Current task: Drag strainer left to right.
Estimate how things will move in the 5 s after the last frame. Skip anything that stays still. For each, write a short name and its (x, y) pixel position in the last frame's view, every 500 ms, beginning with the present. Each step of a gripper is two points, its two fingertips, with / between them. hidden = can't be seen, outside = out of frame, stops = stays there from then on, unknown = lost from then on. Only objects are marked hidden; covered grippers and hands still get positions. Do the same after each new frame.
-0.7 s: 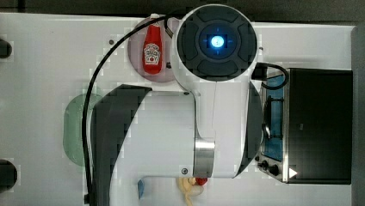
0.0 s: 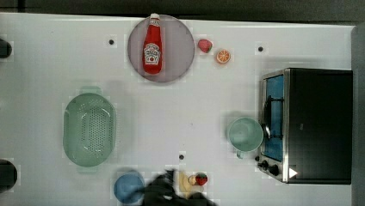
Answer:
green oval strainer: (90, 130) (90, 130) (90, 130) (90, 130) (90, 130) (90, 129) (97, 130) (109, 131) (125, 127) (145, 122) (165, 121)
gripper: outside/(170, 183) (126, 153)/(98, 130) (92, 149)/(75, 126) (81, 138)/(74, 113) (96, 147)/(93, 124) (105, 141)/(104, 119) (110, 133)/(110, 110) (125, 137)/(125, 114) (146, 134)/(149, 111) (167, 126)/(170, 103) (183, 127)/(184, 104)

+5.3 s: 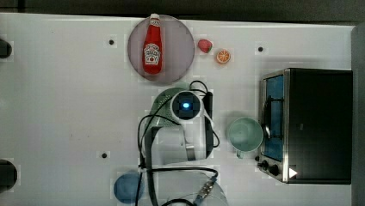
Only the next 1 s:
green oval strainer: (174, 123) (194, 126) (204, 128)
gripper: (191, 128)/(192, 105) (211, 130)/(213, 107) (218, 130)/(218, 108)

